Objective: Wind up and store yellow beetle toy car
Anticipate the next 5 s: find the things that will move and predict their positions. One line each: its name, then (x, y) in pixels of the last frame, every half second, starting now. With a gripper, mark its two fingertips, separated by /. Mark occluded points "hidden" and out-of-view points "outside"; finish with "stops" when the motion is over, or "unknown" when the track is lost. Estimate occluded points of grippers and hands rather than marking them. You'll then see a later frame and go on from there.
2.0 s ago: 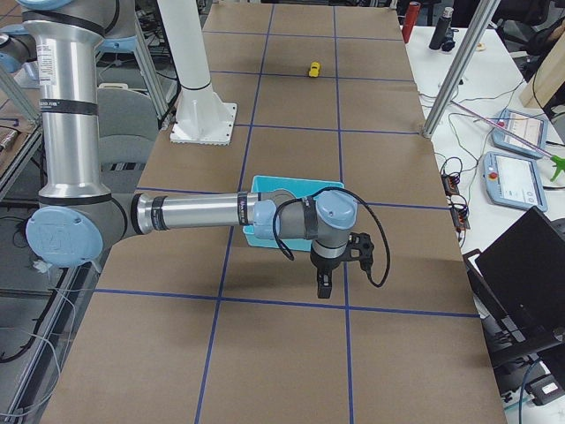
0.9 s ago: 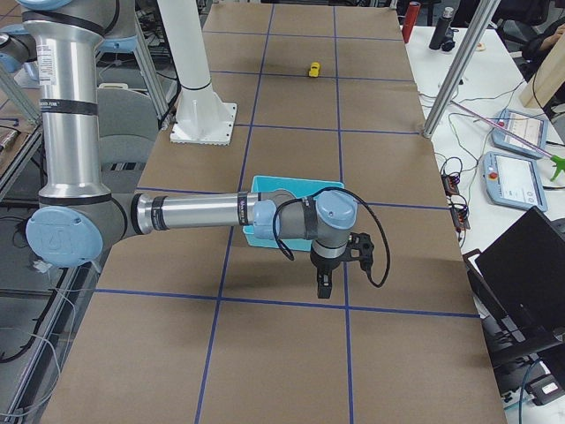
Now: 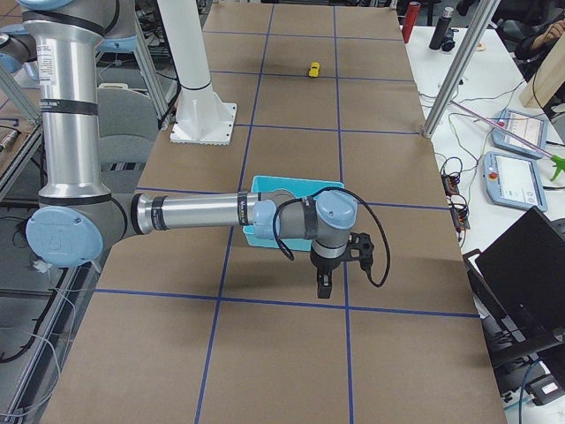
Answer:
robot's left gripper: outside outside/(316, 4) (329, 20)/(319, 26) (331, 46)/(317, 53) (320, 61)/(304, 65) (328, 60)/(311, 60) (327, 67)/(311, 65) (327, 72)/(311, 70) (325, 71)/(309, 70) (323, 71)/(308, 71) (321, 74)/(310, 74)

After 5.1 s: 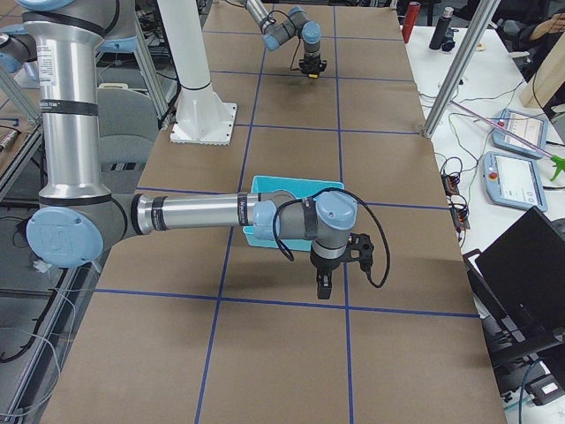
yellow beetle toy car: (313, 71) (314, 70) (315, 69) (313, 70) (306, 77) (305, 82) stops
robot's left gripper: (320, 75)/(311, 74) (318, 77)/(309, 76) (320, 74)/(311, 73) (321, 72)/(311, 73) (312, 82)/(303, 82) (311, 89)/(301, 88) stops

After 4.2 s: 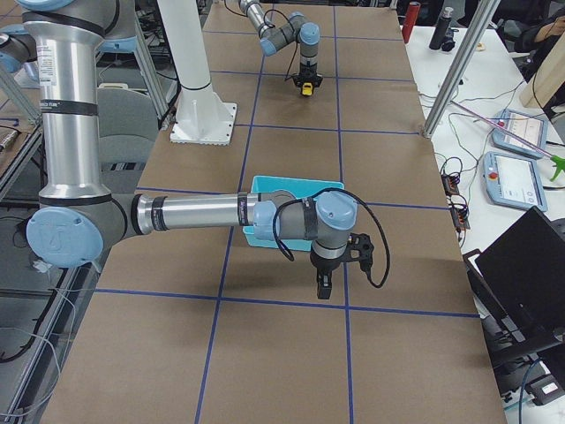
yellow beetle toy car: (307, 88) (306, 86) (305, 83) (305, 80) (305, 77) (306, 74) (306, 72) (305, 70) (305, 69) stops
robot's left gripper: (314, 93)/(304, 93) (314, 91)/(305, 91) (314, 88)/(304, 88) (312, 85)/(302, 84) (312, 82)/(303, 82) (313, 79)/(304, 79) (312, 77)/(303, 77) (312, 75)/(304, 75) (312, 73)/(303, 73) stops

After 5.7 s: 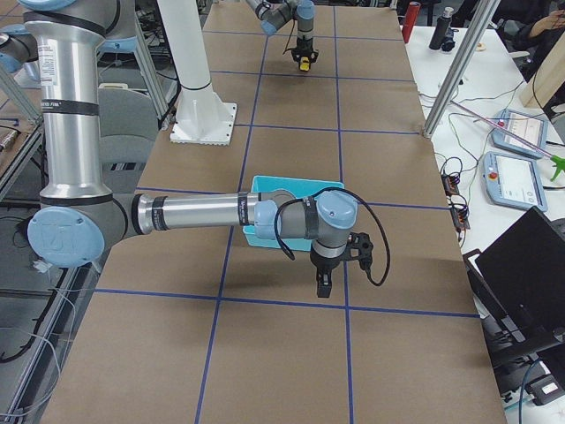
yellow beetle toy car: (305, 64) (289, 111) (273, 159) hidden hidden hidden hidden (262, 175) stops
robot's left gripper: (311, 69)/(302, 68) (316, 66)/(300, 65) (321, 61)/(305, 61) (329, 49)/(313, 52) (334, 32)/(321, 39) (334, 10)/(328, 19) outside/(321, 5) outside stops
robot's right gripper: (319, 264)/(320, 294) (320, 264)/(320, 294) (319, 264)/(321, 293) (321, 262)/(323, 292) (335, 249)/(337, 278) (348, 194)/(353, 218) (318, 138)/(326, 157) (283, 126)/(298, 139) (271, 147)/(292, 152) (262, 157)/(283, 159) (251, 162)/(272, 164)

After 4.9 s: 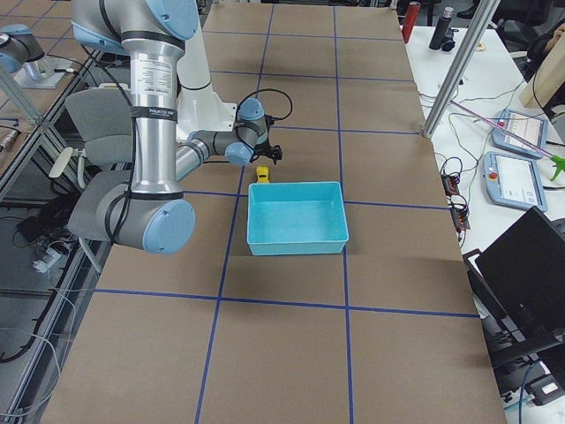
yellow beetle toy car: (262, 175) (262, 175) (262, 175) (262, 175) (262, 175) (262, 174) (263, 172) (278, 163) (297, 151) (293, 185) (296, 211)
robot's right gripper: (254, 161)/(275, 163) (245, 166)/(267, 167) (245, 169)/(266, 168) (249, 172)/(271, 170) (251, 175)/(272, 174) (252, 174)/(273, 173) (258, 172)/(268, 171) (274, 147)/(285, 148) (294, 142)/(306, 143) (286, 178)/(298, 177) (286, 214)/(298, 213)

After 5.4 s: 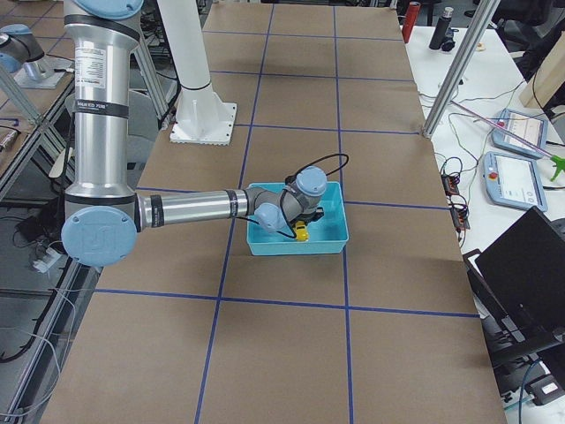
robot's right gripper: (293, 225)/(305, 224) (297, 222)/(308, 221) (290, 219)/(313, 217) (300, 190)/(325, 194) (334, 189)/(355, 208) (341, 234)/(348, 261) (329, 255)/(330, 284) (323, 260)/(322, 290) (318, 264)/(315, 295) stops

